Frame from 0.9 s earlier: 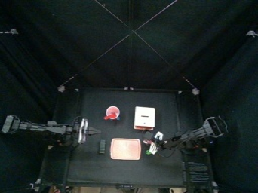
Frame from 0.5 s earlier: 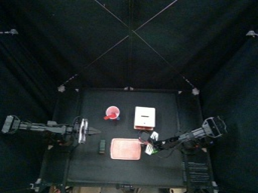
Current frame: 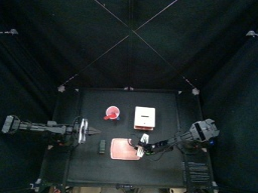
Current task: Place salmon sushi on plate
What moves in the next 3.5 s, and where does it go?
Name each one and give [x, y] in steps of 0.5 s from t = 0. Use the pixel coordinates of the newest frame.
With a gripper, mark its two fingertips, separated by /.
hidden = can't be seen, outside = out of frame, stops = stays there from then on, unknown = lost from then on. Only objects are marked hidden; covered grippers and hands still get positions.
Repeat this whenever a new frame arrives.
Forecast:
salmon sushi: [137, 145] [130, 148] [128, 149] stops
right gripper: [136, 147]/[137, 143] [129, 150]/[131, 146] [127, 151]/[128, 147] [127, 152]/[128, 147] [127, 152]/[128, 147] [127, 152]/[128, 147] [127, 153]/[128, 145] [127, 154]/[129, 143]

